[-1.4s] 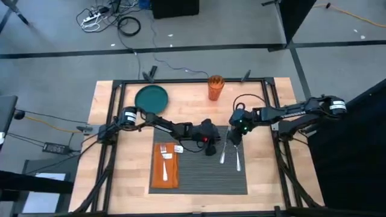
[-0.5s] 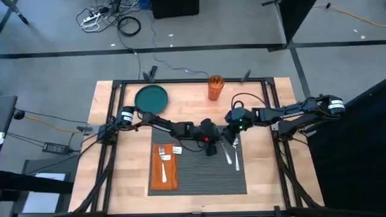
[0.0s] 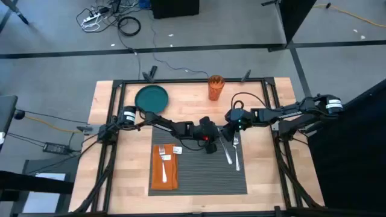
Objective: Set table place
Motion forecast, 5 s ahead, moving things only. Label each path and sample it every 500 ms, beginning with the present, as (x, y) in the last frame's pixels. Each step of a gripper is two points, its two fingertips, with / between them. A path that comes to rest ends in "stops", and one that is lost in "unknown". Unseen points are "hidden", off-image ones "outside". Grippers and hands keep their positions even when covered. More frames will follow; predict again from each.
silver knife: (224, 145) (225, 145) (226, 145) (226, 145) (227, 145) (228, 146) (229, 146) (231, 148) (234, 149) stops
left gripper: (220, 136)/(220, 134) (221, 136)/(221, 134) (222, 135)/(222, 134) (223, 135)/(223, 133) (223, 135)/(223, 133) (223, 135)/(223, 133) (223, 135)/(223, 133) (223, 135)/(223, 133) (223, 135)/(223, 133) (218, 140)/(218, 138) (211, 149)/(211, 146)

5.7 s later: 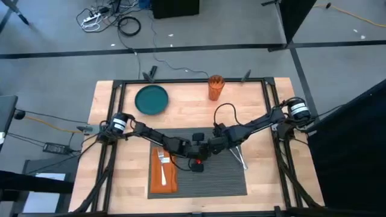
silver knife: (230, 148) (230, 154) (230, 154) (230, 154) (230, 154) (228, 154) (225, 156) stops
left gripper: (207, 154)/(207, 151) (204, 163)/(204, 161) (214, 149)/(214, 146) (220, 143)/(220, 140) (220, 143)/(220, 140) (220, 143)/(220, 140) (220, 143)/(220, 140) (213, 150)/(213, 148) (208, 157)/(208, 155) stops
right gripper: (211, 148)/(211, 146) (210, 148)/(210, 145) (218, 140)/(218, 137) (221, 142)/(223, 139) (221, 142)/(223, 139) (222, 142)/(223, 140) (222, 142)/(225, 141) (233, 143)/(234, 141) (248, 156)/(250, 153) (246, 165)/(248, 163) (239, 166)/(241, 165)

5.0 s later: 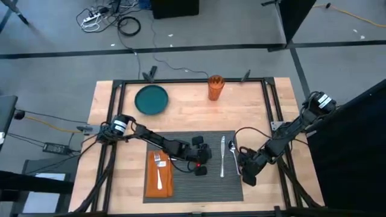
teal plate: (151, 100) (151, 100) (151, 100) (151, 100) (151, 100) (151, 100) (151, 100) (151, 100) (162, 113) (179, 135) (192, 154)
left gripper: (209, 157)/(209, 154) (209, 157)/(209, 154) (209, 157)/(209, 154) (200, 147)/(199, 145) (191, 138)/(190, 135) (180, 127)/(178, 122) (166, 117)/(163, 108) (162, 112)/(159, 107) (169, 126)/(168, 124) (182, 152)/(181, 149) (192, 172)/(192, 169)
right gripper: (239, 166)/(241, 165) (236, 166)/(238, 164) (233, 165)/(235, 163) (232, 163)/(233, 161) (230, 161)/(231, 159) (228, 159)/(229, 157) stops

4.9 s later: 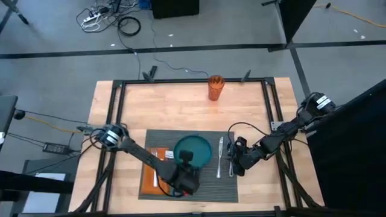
orange cup: (215, 87) (215, 87) (215, 87) (215, 87) (215, 87) (218, 92) (225, 105) (230, 113) stops
left gripper: (192, 172)/(192, 169) (193, 176)/(193, 173) (195, 180)/(191, 171) (184, 160)/(181, 152) (178, 151)/(176, 144) (177, 149)/(174, 143) (177, 149)/(174, 143) (177, 149)/(174, 143) (177, 149)/(174, 143) (177, 149)/(174, 143) (168, 147)/(166, 142)
right gripper: (227, 157)/(228, 154) (227, 157)/(228, 154) (226, 159)/(227, 148) (220, 121)/(224, 109) (215, 98)/(219, 87) (215, 95)/(219, 85) (222, 108)/(226, 98) (226, 116)/(230, 106) (227, 117)/(231, 106) (228, 119)/(232, 106) (232, 147)/(234, 136)

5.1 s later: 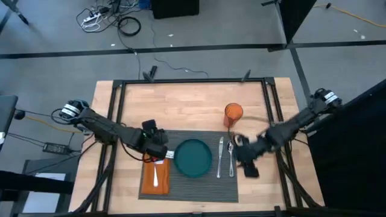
left gripper: (165, 146)/(163, 141) (163, 142)/(162, 139) (163, 141)/(162, 139) (163, 139)/(162, 136) (163, 139)/(162, 136) (169, 135)/(169, 133) (164, 127)/(163, 125) (158, 120)/(158, 118) (156, 124)/(156, 123) stops
right gripper: (233, 157)/(235, 146) (231, 180)/(233, 177) (230, 181)/(231, 179) (230, 180)/(231, 177) (231, 174)/(232, 172) (233, 173)/(235, 171) (234, 145)/(235, 143) (235, 118)/(235, 116) (244, 121)/(244, 119) (244, 120)/(244, 118) (239, 121)/(239, 119)

